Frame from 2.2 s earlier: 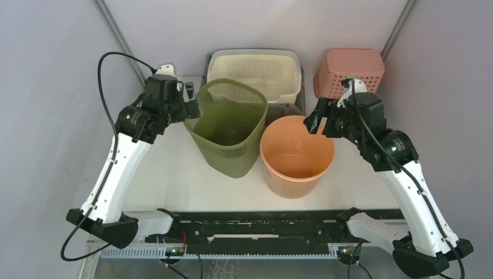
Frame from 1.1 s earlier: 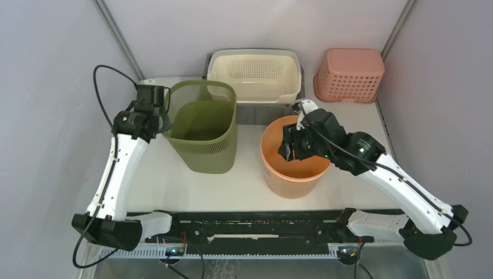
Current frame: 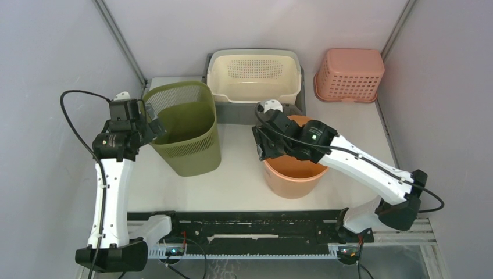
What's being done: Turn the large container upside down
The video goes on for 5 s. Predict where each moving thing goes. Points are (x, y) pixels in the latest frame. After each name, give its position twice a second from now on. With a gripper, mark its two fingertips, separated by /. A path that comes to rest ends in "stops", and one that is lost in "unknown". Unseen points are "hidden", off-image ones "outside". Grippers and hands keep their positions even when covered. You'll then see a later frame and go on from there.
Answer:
orange capybara bucket: (297, 156) (297, 156) (291, 151) (288, 141) (266, 140) (241, 139) (217, 143) (227, 146) (232, 147) (233, 149) (235, 150)
green mesh basket: (183, 128) (183, 128) (187, 126) (187, 126) (182, 125) (166, 125) (148, 126) (145, 125) (144, 125) stops
robot's left gripper: (135, 141)/(158, 129) (143, 138)/(166, 126) (154, 135)/(176, 126) (153, 134)/(175, 125) (144, 131)/(168, 120) (143, 129)/(166, 119) (143, 129)/(166, 119) (152, 131)/(174, 123) (174, 138)/(195, 134) (183, 144)/(203, 139) (186, 138)/(206, 132)
robot's right gripper: (260, 151)/(273, 146) (257, 156)/(266, 153) (259, 150)/(259, 150) (284, 124)/(284, 124) (268, 126)/(268, 126) (246, 124)/(246, 124) (226, 128)/(226, 128) (237, 131)/(237, 131) (248, 135)/(249, 136) (251, 140)/(253, 143) (253, 141)/(253, 141)

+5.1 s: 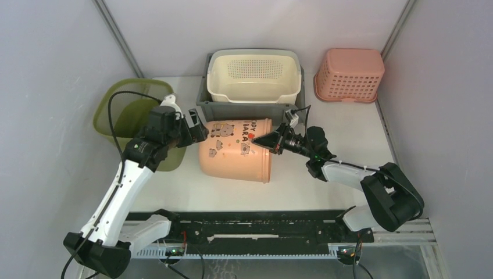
orange capybara bucket: (236, 150) (235, 150) (233, 150) (234, 151) (237, 151) (238, 151) (239, 150) (236, 150) (230, 149) (226, 144) (224, 137)
robot's left gripper: (186, 137)/(207, 131) (196, 133)/(215, 128) (201, 135)/(220, 129) (198, 135)/(216, 129) (200, 126)/(217, 120) (196, 131)/(215, 125) (202, 140)/(220, 134) (204, 140)/(221, 133) (196, 141)/(214, 133) (191, 134)/(209, 125) (204, 126)/(219, 120)
robot's right gripper: (253, 141)/(253, 141) (253, 142)/(253, 142) (252, 141)/(252, 141) (249, 142)/(250, 144) (251, 146)/(255, 151) (251, 146)/(256, 152) (253, 146)/(259, 150) (250, 143)/(250, 143) (242, 140)/(242, 140) (237, 146)/(238, 147) (233, 148)/(237, 153)

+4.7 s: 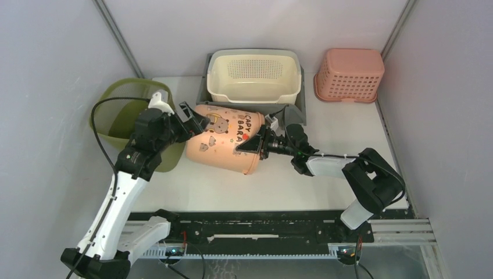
orange capybara bucket: (226, 139) (223, 136) (227, 133) (229, 133) (233, 131) (238, 130) (259, 135) (260, 136) (260, 136) (260, 136) (267, 134)
robot's left gripper: (191, 128)/(209, 120) (206, 128)/(221, 121) (191, 129)/(208, 121) (192, 124)/(210, 115) (204, 122)/(223, 116) (218, 118)/(237, 116) (235, 127)/(254, 127) (228, 129)/(249, 130) (204, 129)/(226, 131) (166, 149)/(185, 148) (178, 162)/(197, 161)
robot's right gripper: (236, 148)/(238, 152) (233, 146)/(235, 149) (238, 146)/(239, 148) (243, 147)/(243, 150) (248, 153)/(249, 158) (254, 160)/(260, 166) (265, 177)/(275, 182) (271, 183)/(283, 184) (231, 189)/(246, 182) (192, 189)/(207, 178) (211, 164)/(226, 158)

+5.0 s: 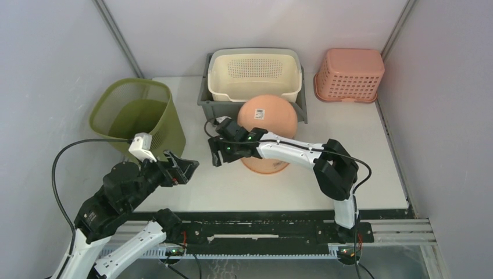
orange capybara bucket: (267, 134) (288, 137) (307, 136) (324, 136) (337, 137) (350, 138) (353, 138) (355, 139) (359, 138) (366, 137) (372, 136)
robot's left gripper: (179, 163)/(198, 161) (192, 164)/(211, 164) (203, 169)/(220, 169) (211, 169)/(228, 168) (217, 166)/(234, 165) (218, 165)/(235, 164) (217, 165)/(234, 165) stops
robot's right gripper: (214, 163)/(229, 157) (232, 166)/(247, 162) (252, 160)/(267, 158) (265, 153)/(280, 153) (277, 150)/(292, 152) (288, 145)/(302, 148) (293, 141)/(308, 144) (292, 155)/(308, 156) (296, 154)/(312, 156) (304, 151)/(319, 155) (307, 147)/(323, 152)

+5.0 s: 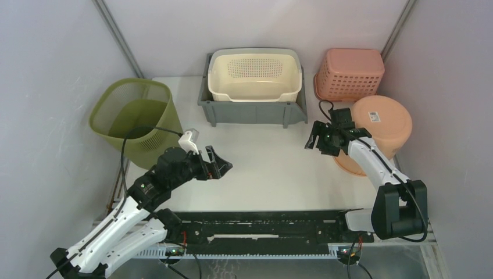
orange capybara bucket: (373, 136) (374, 135) (374, 135) (375, 135) (377, 135) (377, 135) (377, 135) (379, 135) (382, 135) stops
robot's right gripper: (307, 147)/(323, 152) (307, 144)/(322, 149) (300, 145)/(315, 149) (305, 145)/(321, 149) (310, 144)/(325, 150) (305, 141)/(319, 146) (296, 144)/(311, 147) (297, 149)/(313, 154) (322, 150)/(338, 160) (323, 155)/(339, 166) (335, 156)/(350, 170)

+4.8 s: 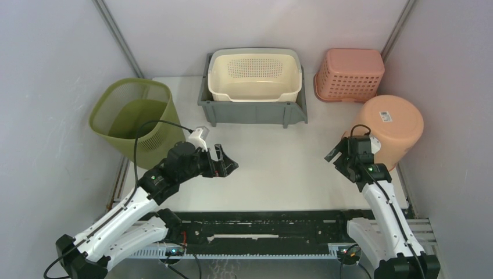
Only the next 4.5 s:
orange capybara bucket: (384, 135) (384, 129) (384, 123) (384, 123) (384, 123) (384, 116) (384, 113) (384, 113) (382, 107) (381, 104)
robot's right gripper: (329, 157)/(345, 170) (335, 154)/(350, 167) (330, 139)/(345, 150) (330, 143)/(346, 154) (338, 151)/(351, 165) (332, 140)/(344, 152) (338, 133)/(351, 146) (346, 141)/(355, 157) (349, 128)/(356, 144) (351, 119)/(357, 135)

